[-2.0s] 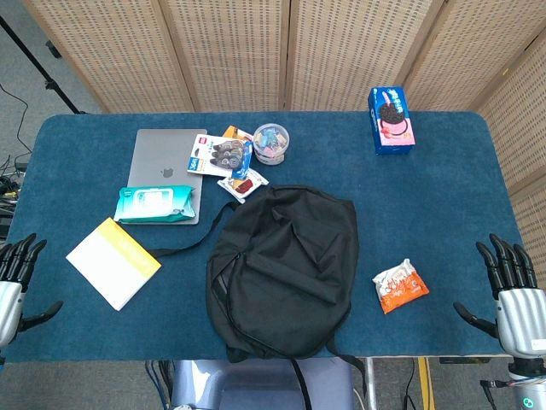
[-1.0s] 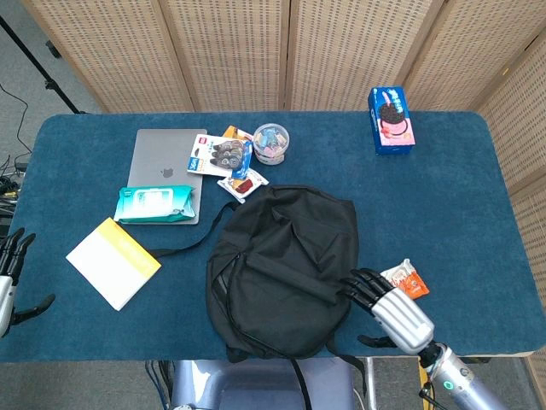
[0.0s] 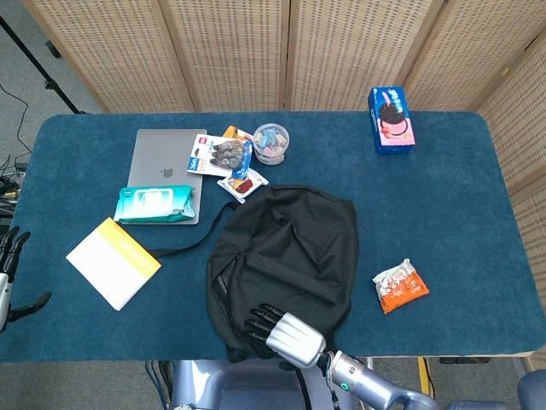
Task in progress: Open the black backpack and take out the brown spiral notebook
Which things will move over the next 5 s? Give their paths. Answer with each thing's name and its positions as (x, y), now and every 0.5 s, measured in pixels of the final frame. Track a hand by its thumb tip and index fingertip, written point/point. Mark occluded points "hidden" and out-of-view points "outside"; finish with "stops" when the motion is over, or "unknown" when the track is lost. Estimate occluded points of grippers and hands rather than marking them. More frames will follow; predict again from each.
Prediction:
left robot hand: (50, 293)/(31, 231) (50, 292)/(31, 231) (50, 293)/(31, 231) (50, 293)/(31, 231) (51, 293)/(31, 231) (52, 293)/(32, 233) (63, 295)/(49, 235) (114, 304)/(119, 246) (188, 320)/(214, 267) (228, 325)/(262, 280) (258, 326)/(290, 286)
right robot hand: (279, 365)/(245, 334) (262, 353)/(239, 329) (260, 341)/(246, 323) (263, 335)/(249, 321) (264, 324)/(251, 311) (265, 312)/(255, 299) (268, 288)/(260, 275) (277, 257)/(269, 240) (286, 249)/(278, 227) (284, 250)/(275, 226) (277, 257)/(266, 232)

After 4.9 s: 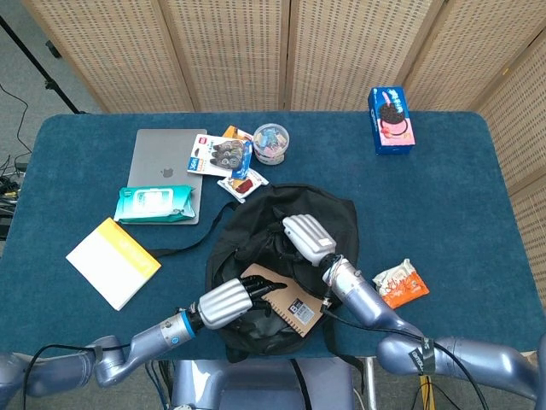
brown spiral notebook: (288, 296) (287, 296) (281, 297) (277, 298) (276, 298) (276, 297) (278, 288) (272, 282) (260, 277) (242, 262) (168, 211)
left robot hand: (254, 326)/(287, 285) (272, 323)/(303, 287) (269, 316)/(291, 290) (272, 315)/(292, 293) (276, 317)/(302, 293) (278, 317)/(304, 293) (277, 309)/(303, 291) (265, 304)/(294, 292) (244, 304)/(275, 284) (210, 285)/(236, 251) (150, 233)/(153, 187)
right robot hand: (281, 255)/(270, 230) (264, 266)/(249, 240) (250, 288)/(235, 267) (246, 284)/(230, 262) (252, 267)/(236, 244) (253, 263)/(238, 239) (253, 262)/(239, 238) (264, 250)/(252, 226) (289, 231)/(282, 209) (305, 233)/(300, 210) (308, 242)/(303, 220)

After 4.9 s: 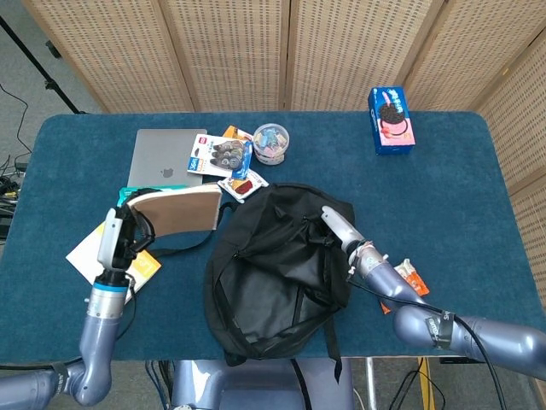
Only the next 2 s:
brown spiral notebook: (175, 211) (142, 212) (113, 214) (96, 220) (90, 225)
left robot hand: (154, 237)/(161, 190) (138, 218)/(118, 172) (125, 213)/(83, 150) (113, 230)/(82, 163) (70, 276)/(40, 212)
right robot hand: (309, 240)/(304, 219) (304, 250)/(298, 227) (306, 272)/(297, 245) (325, 272)/(313, 247) (433, 270)/(407, 222)

